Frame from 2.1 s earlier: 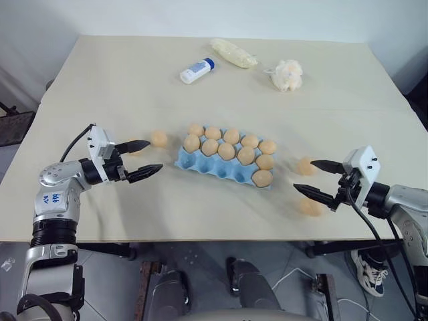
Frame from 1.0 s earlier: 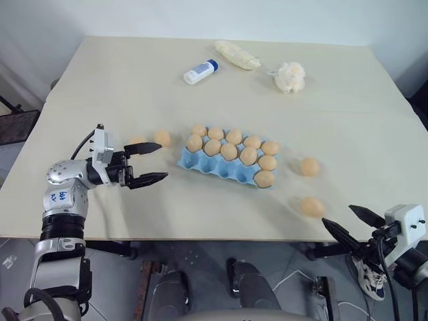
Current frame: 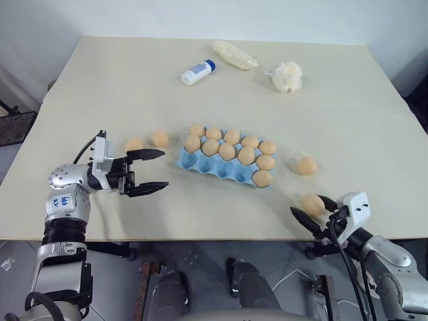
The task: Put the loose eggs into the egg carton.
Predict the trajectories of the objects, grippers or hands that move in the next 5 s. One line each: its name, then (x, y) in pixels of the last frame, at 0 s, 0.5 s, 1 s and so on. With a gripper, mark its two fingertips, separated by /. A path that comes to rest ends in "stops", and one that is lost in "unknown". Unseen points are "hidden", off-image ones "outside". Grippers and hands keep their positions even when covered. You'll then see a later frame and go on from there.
brown egg: (312, 205) (305, 196) (273, 166) (247, 165) (248, 169) (249, 171) (248, 170) stops
brown egg: (307, 166) (307, 166) (307, 166) (307, 166) hidden hidden (308, 167) (306, 166) (306, 166) (305, 165) (299, 153)
left gripper: (165, 153)/(169, 183) (165, 157)/(169, 187) (164, 163)/(166, 193) (163, 164)/(166, 193) (163, 165)/(166, 195) (164, 166)/(167, 195) (164, 160)/(168, 190) (157, 153)/(165, 182) (147, 157)/(156, 187) (138, 158)/(147, 190) (140, 155)/(149, 187)
right gripper: (316, 195)/(290, 207) (305, 188)/(288, 195) (271, 156)/(256, 168) (247, 155)/(233, 169) (262, 148)/(245, 168) (290, 150)/(269, 174) (350, 173)/(324, 190) (335, 150)/(308, 163) (316, 154)/(291, 165) (309, 158)/(288, 167) (303, 146)/(287, 153)

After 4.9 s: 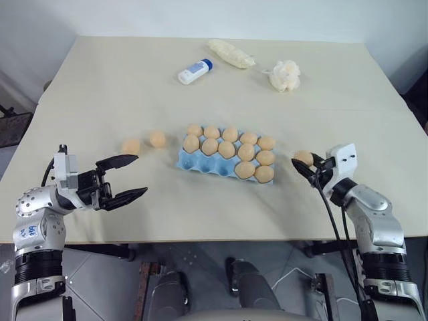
brown egg: (303, 160) (285, 127) (237, 149) (222, 158) (223, 166) (223, 166) (224, 166) (223, 166) (224, 166) (227, 167) (229, 167)
brown egg: (131, 147) (128, 148) (127, 148) (126, 148) (126, 148) (126, 148) (129, 148) (128, 148) (130, 148) (134, 145) (131, 136)
left gripper: (138, 156)/(148, 189) (145, 149)/(155, 181) (148, 148)/(159, 178) (148, 148)/(160, 177) (146, 147)/(160, 175) (109, 141)/(138, 156) (69, 168)/(104, 167) (70, 168)/(104, 167) (91, 145)/(121, 148) (120, 138)/(144, 144) (126, 130)/(142, 133)
right gripper: (307, 152)/(292, 159) (290, 118)/(271, 129) (239, 141)/(226, 154) (225, 143)/(212, 162) (227, 140)/(213, 168) (270, 141)/(264, 172) (296, 138)/(290, 168) (303, 144)/(294, 175) (303, 142)/(293, 171) stops

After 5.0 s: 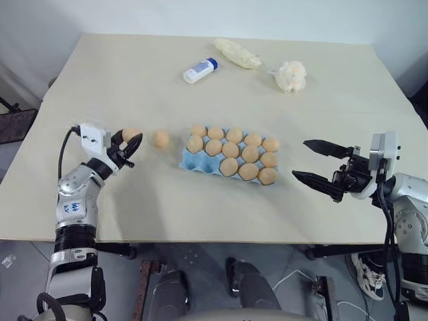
brown egg: (131, 136) (191, 118) (218, 152) (215, 156) (213, 160) stops
brown egg: (161, 138) hidden (165, 138) (165, 138) (165, 138) (165, 138) (165, 138) (165, 138) (162, 137) (174, 133) (187, 135)
left gripper: (126, 130)/(142, 133) (186, 112)/(202, 122) (215, 144)/(227, 157) (183, 143)/(200, 155) (145, 140)/(167, 152) (113, 144)/(139, 153) (131, 134)/(155, 143) (149, 125)/(171, 134) (159, 128)/(177, 136) (174, 124)/(188, 134) (190, 126)/(202, 140)
right gripper: (302, 142)/(292, 171) (302, 141)/(291, 171) (304, 149)/(292, 177) (304, 146)/(293, 175) (305, 143)/(294, 172) (304, 140)/(294, 169) (301, 140)/(291, 169) (298, 140)/(288, 169) (297, 145)/(287, 173) (294, 153)/(284, 180) (289, 160)/(279, 185)

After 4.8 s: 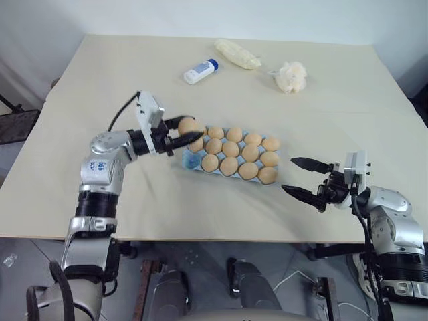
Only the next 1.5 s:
brown egg: (189, 127) (184, 147) (191, 157) (190, 157)
left gripper: (193, 118)/(203, 132) (187, 138)/(199, 152) (191, 135)/(205, 154) (175, 128)/(190, 146)

